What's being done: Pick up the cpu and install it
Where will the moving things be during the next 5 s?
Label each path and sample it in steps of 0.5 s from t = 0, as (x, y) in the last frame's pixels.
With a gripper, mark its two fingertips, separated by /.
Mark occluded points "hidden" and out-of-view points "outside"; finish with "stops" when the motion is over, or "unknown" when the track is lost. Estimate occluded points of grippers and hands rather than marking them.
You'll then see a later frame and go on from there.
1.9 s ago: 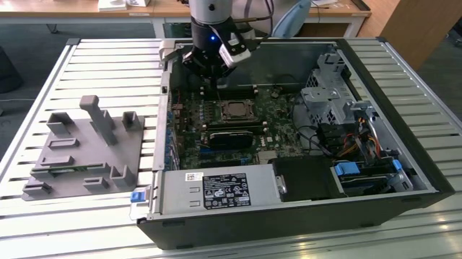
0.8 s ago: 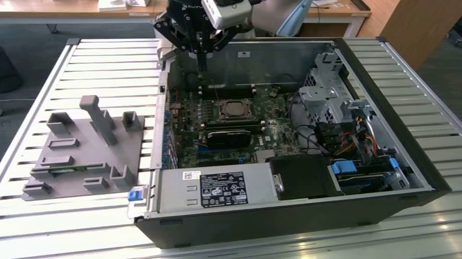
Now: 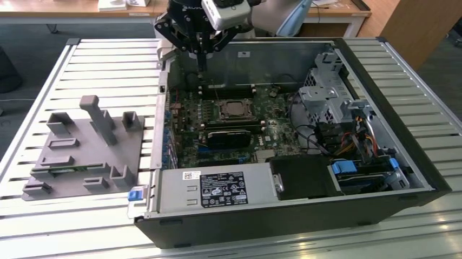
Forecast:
gripper: (204, 78)/(203, 78) (204, 80)/(203, 80) (204, 81)/(204, 81) (204, 82)/(204, 82) (204, 83)/(204, 83) (204, 84)/(204, 84) (204, 84)/(204, 84) (204, 85)/(204, 85) stops

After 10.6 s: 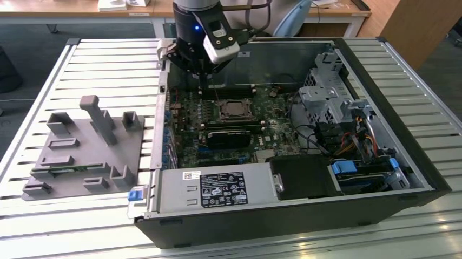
metal CPU socket lever: (217, 94) (217, 94) (217, 94) (217, 94) (217, 94) (217, 94) (217, 94) (217, 94) (218, 94) (222, 94) (229, 95)
gripper: (204, 93)/(204, 93) (205, 92)/(204, 92) (205, 91)/(205, 91) (205, 92)/(205, 92) (205, 93)/(205, 93) (205, 92)/(205, 92) (206, 92)/(205, 92) (206, 91)/(206, 91) (211, 91)/(211, 91) (217, 90)/(217, 90) (225, 91)/(224, 91)

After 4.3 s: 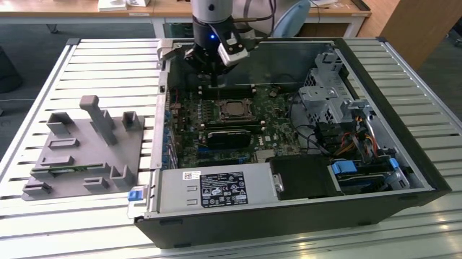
metal CPU socket lever: (219, 94) (226, 94) (231, 95) stops
gripper: (214, 90)/(214, 90) (222, 90)/(222, 90) (225, 90)/(225, 90) (225, 91)/(225, 91) (228, 92)/(227, 92) (228, 94)/(228, 94) (231, 95)/(230, 95) (233, 95)/(232, 95) (233, 97)/(233, 97) stops

